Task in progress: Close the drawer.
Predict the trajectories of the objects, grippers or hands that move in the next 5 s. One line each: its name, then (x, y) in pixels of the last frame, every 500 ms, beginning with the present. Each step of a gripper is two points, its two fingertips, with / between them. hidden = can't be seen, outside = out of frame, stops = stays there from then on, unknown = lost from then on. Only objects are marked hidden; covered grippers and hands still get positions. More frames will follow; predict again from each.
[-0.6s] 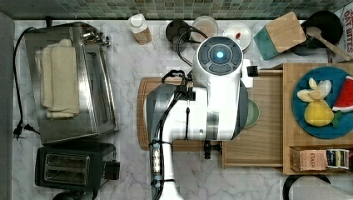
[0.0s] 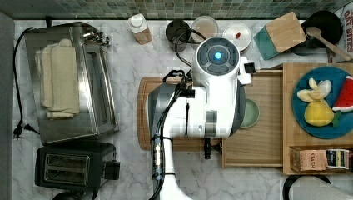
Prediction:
wooden drawer with black handle: (252, 118) (252, 118) (252, 118) (252, 118) (253, 118) (253, 118) (258, 118) (272, 118) (291, 118) (299, 118) (301, 118)
small green bowl: (244, 113) (244, 113) (244, 113) (245, 113) (245, 113) (246, 113) (250, 113) (265, 113) (276, 113) hidden hidden
gripper: (209, 90)/(205, 86) (198, 91)/(193, 89) (179, 98)/(174, 98) (183, 106)/(178, 107) (187, 109)/(182, 109) (195, 108)/(191, 108) (209, 112)/(205, 112) (221, 110)/(216, 111) (246, 113)/(242, 114) (264, 115)/(259, 115) (264, 114)/(259, 115)

